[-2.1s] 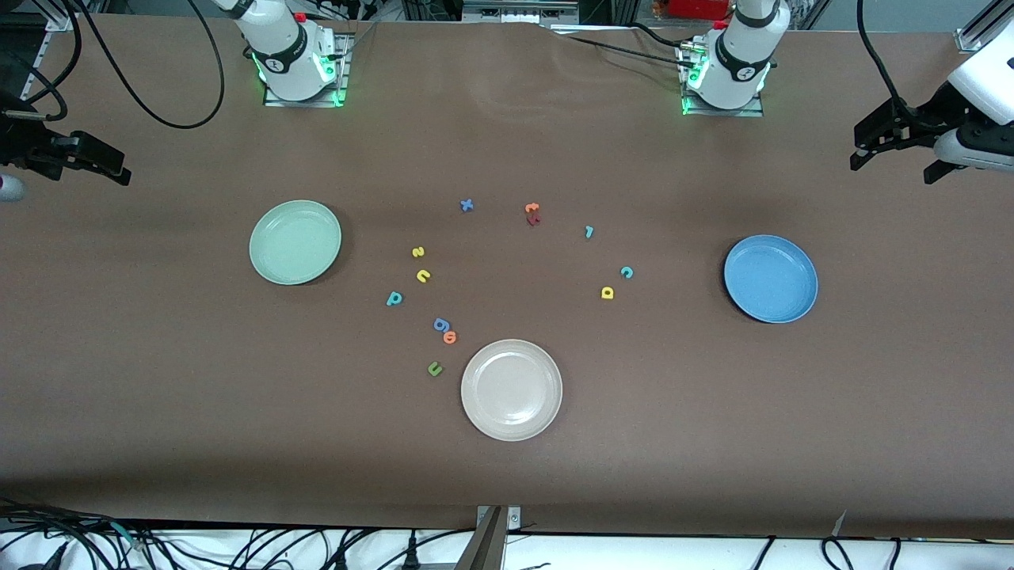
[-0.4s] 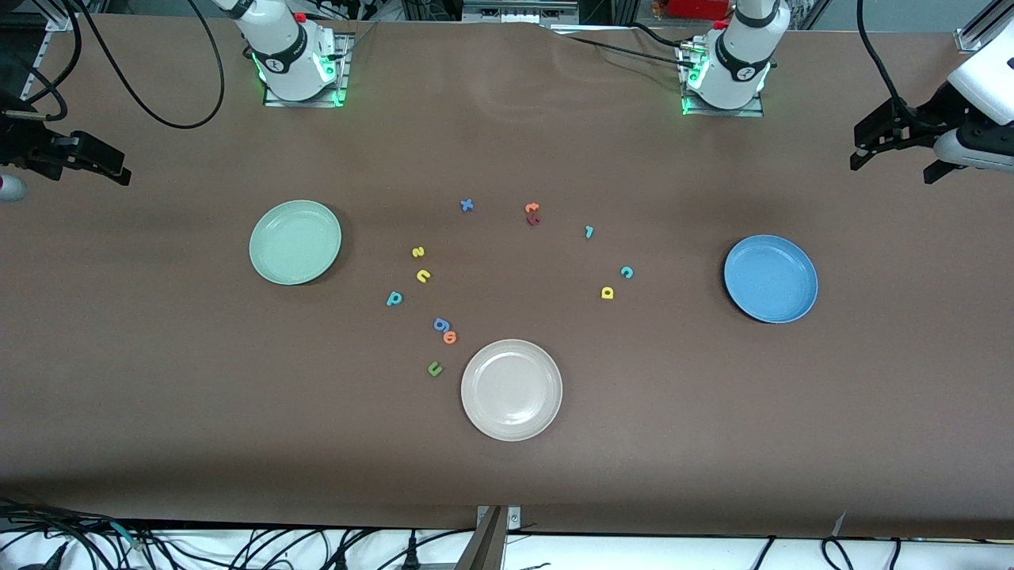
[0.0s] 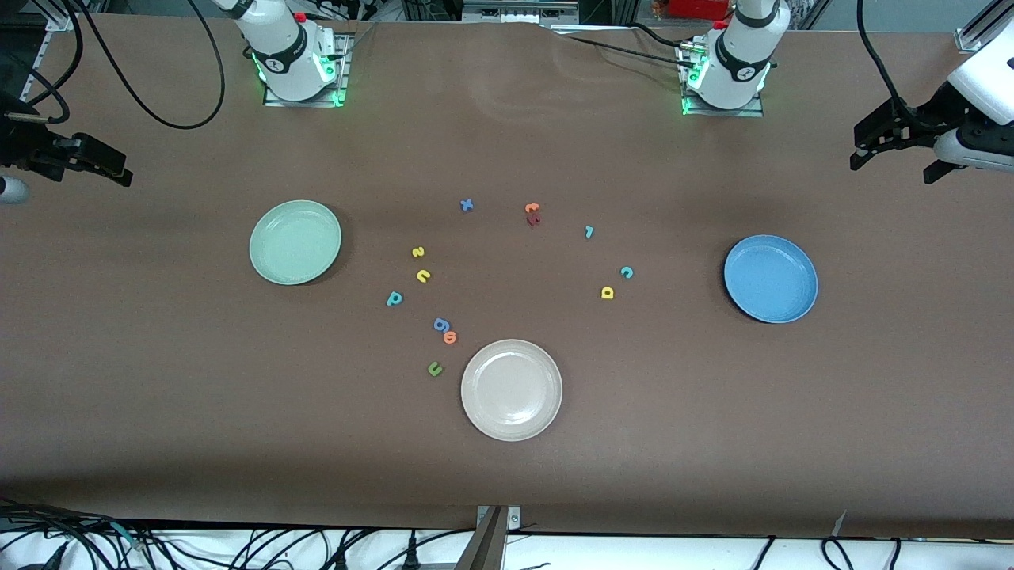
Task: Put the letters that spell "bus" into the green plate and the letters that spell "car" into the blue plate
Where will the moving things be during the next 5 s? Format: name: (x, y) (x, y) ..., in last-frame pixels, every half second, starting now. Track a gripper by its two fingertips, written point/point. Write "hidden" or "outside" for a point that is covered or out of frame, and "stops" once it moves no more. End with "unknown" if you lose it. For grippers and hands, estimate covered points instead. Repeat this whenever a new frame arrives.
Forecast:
robot's left gripper: (854, 164)/(921, 177) (854, 164)/(921, 177) (855, 164)/(922, 176) (852, 181)/(917, 192) (785, 240)/(840, 253) (751, 255)/(800, 270) (677, 254)/(720, 274) (631, 246)/(668, 270) (619, 247)/(650, 271) (612, 255)/(638, 275) (613, 257)/(636, 274)
robot's right gripper: (64, 176)/(127, 180) (118, 189)/(178, 189) (253, 231)/(306, 221) (345, 279)/(386, 267) (392, 287)/(414, 280) (412, 287)/(432, 279) (416, 281)/(433, 274) (416, 281)/(427, 276) (320, 280)/(333, 275) (271, 248)/(283, 243) (266, 244)/(296, 235)

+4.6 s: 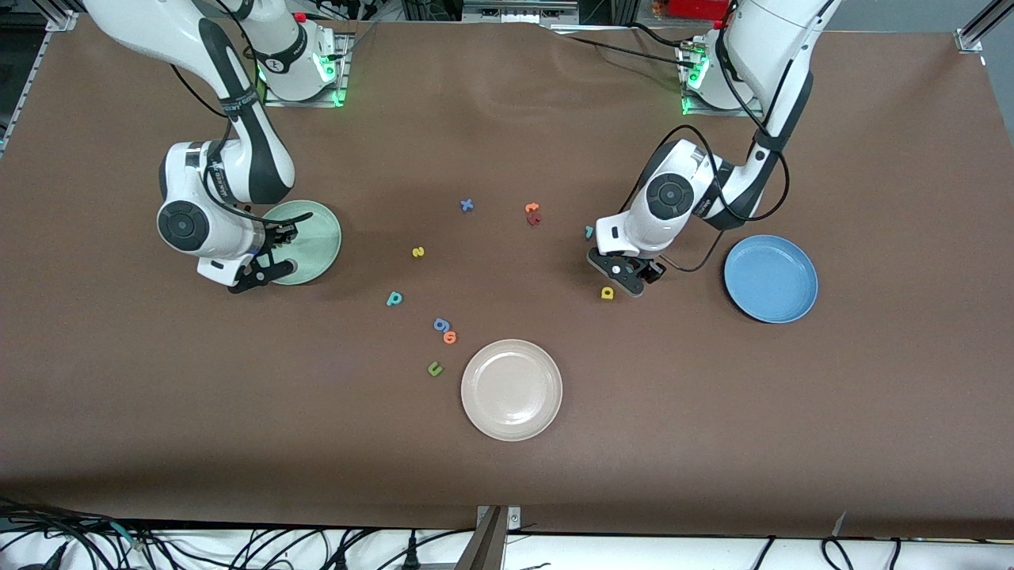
teal letter b: (393, 298) (393, 298) (393, 298) (393, 298) (393, 298) (393, 298) hidden hidden hidden hidden (318, 241)
robot's left gripper: (612, 256)/(636, 275) (615, 258)/(635, 274) (622, 265)/(634, 274) (624, 267)/(633, 274) (663, 274)/(674, 280) (729, 279)/(741, 284) (753, 274)/(768, 279) (714, 266)/(753, 283) (648, 265)/(685, 286) (606, 267)/(646, 279) (596, 282)/(637, 285)
robot's right gripper: (273, 244)/(285, 240) (272, 245)/(305, 236) (327, 267)/(358, 272) (376, 295)/(398, 308) (389, 293)/(406, 302) (393, 296)/(403, 301) (355, 278)/(366, 282) (312, 239)/(323, 242) (302, 229)/(323, 234) (318, 234)/(357, 244) (399, 240)/(425, 251)

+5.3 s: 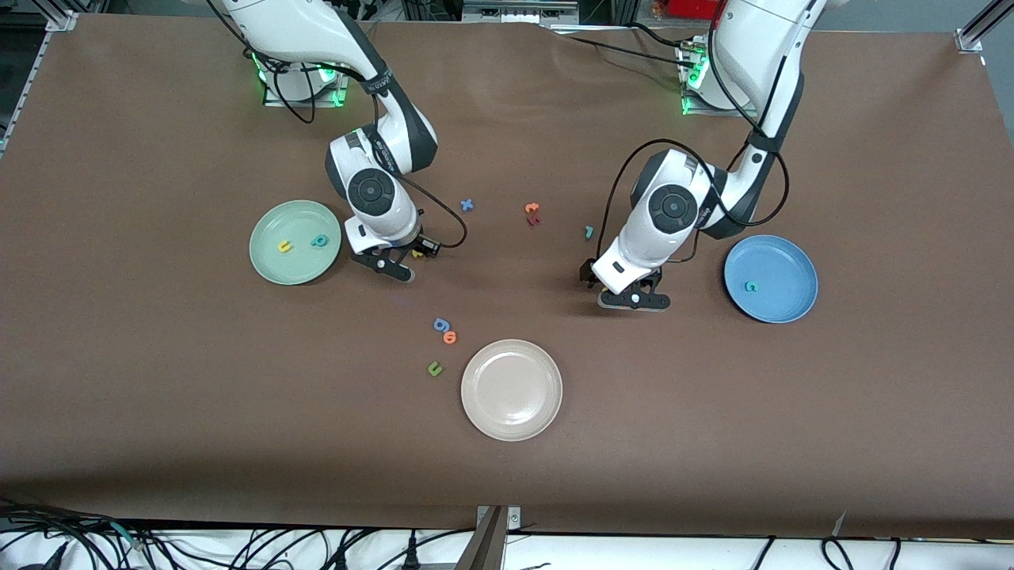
yellow letter s: (418, 252) (418, 252) hidden hidden (298, 227) stops
robot's left gripper: (590, 282)/(631, 286) (590, 285)/(626, 286) (597, 288)/(626, 288) (594, 286)/(621, 286) (601, 290)/(618, 290) (605, 292)/(616, 292) (666, 317)/(678, 320) (719, 292)/(730, 298) (744, 270)/(754, 277) (726, 260)/(756, 280) (654, 245)/(686, 264)
robot's right gripper: (403, 243)/(427, 253) (411, 251)/(422, 255) (391, 252)/(402, 256) (305, 236)/(317, 238) (279, 224)/(296, 226) (259, 233)/(303, 234) (220, 241)/(274, 238) (151, 232)/(212, 232) (98, 212)/(159, 215) (68, 177)/(133, 181) (78, 194)/(140, 199)

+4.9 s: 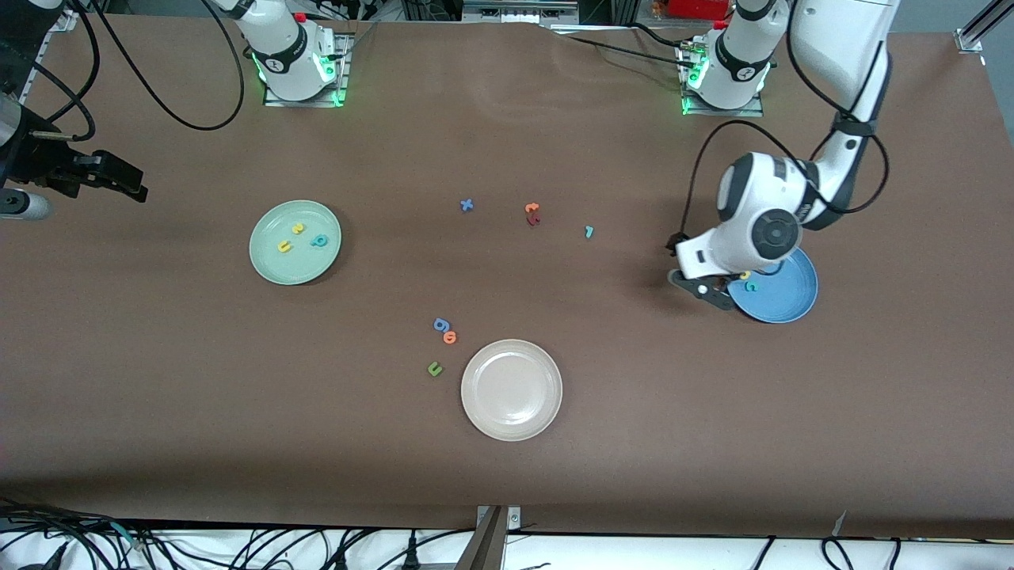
teal letter r: (588, 231) hidden hidden hidden hidden hidden hidden hidden hidden (759, 310) (759, 310)
robot's left gripper: (672, 251)/(705, 269) (612, 234)/(644, 253) (580, 223)/(607, 241) (580, 221)/(602, 234) (583, 223)/(595, 230) (586, 225)/(592, 229) (635, 254)/(642, 258) (738, 278)/(744, 284) (756, 273)/(778, 293) (789, 314)/(835, 344) (787, 334)/(843, 362)

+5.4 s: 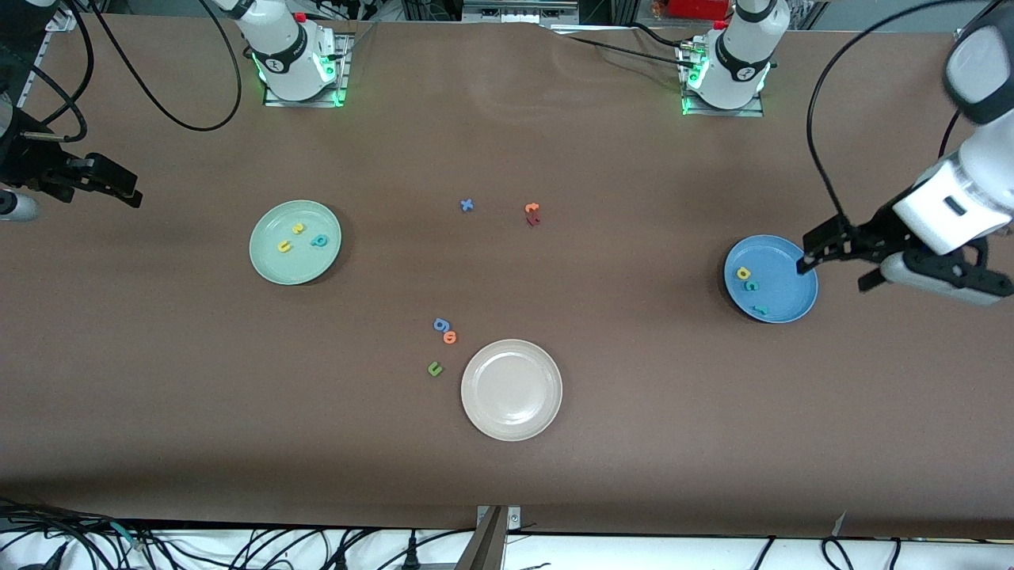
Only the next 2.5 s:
robot's left gripper: (801, 266)/(857, 282) (818, 202)/(877, 204) (809, 200)/(870, 198) (830, 208)/(889, 213) (831, 201)/(892, 208) (834, 195)/(897, 204)

